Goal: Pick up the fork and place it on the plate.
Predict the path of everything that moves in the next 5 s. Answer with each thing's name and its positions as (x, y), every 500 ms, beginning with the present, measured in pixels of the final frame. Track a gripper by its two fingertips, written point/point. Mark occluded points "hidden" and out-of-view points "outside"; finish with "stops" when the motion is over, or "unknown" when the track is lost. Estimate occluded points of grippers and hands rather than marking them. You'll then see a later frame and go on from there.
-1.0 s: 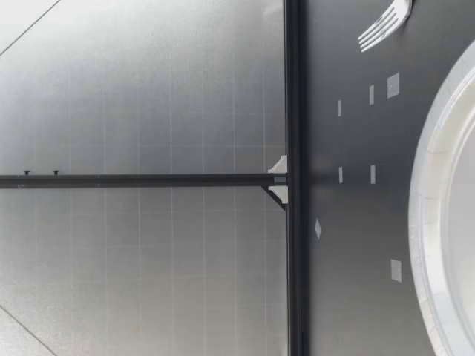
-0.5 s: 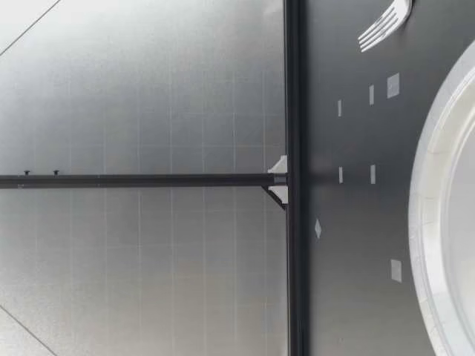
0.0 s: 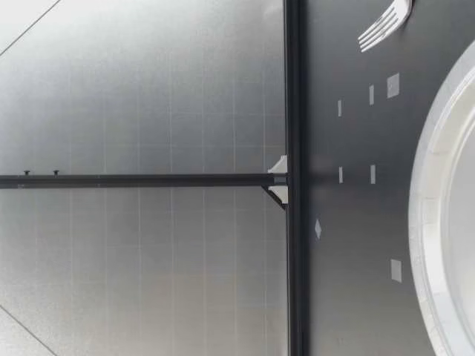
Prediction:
white plastic fork: (388, 21) (388, 21) (388, 21) (388, 21) (388, 21) (384, 24) (259, 113) (116, 205) (31, 265) (30, 274) (34, 281)
left gripper: outside outside outside outside outside outside outside outside (63, 274)/(89, 264) (67, 264)/(88, 257) (64, 260)/(79, 255)

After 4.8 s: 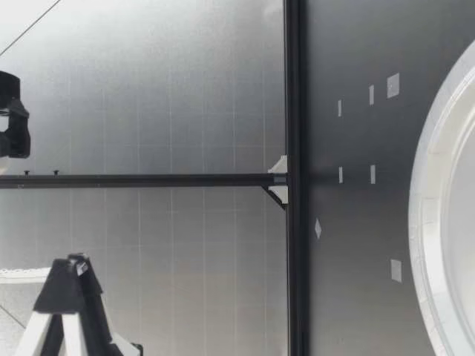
white plastic fork: (26, 275) (47, 289) (116, 307) (326, 332) hidden hidden hidden hidden hidden hidden hidden
right gripper: outside outside (11, 187)/(53, 177) (59, 162)/(95, 151) (77, 150)/(113, 140) (76, 152)/(115, 141) (74, 152)/(113, 142) (69, 150)/(109, 141) outside outside outside

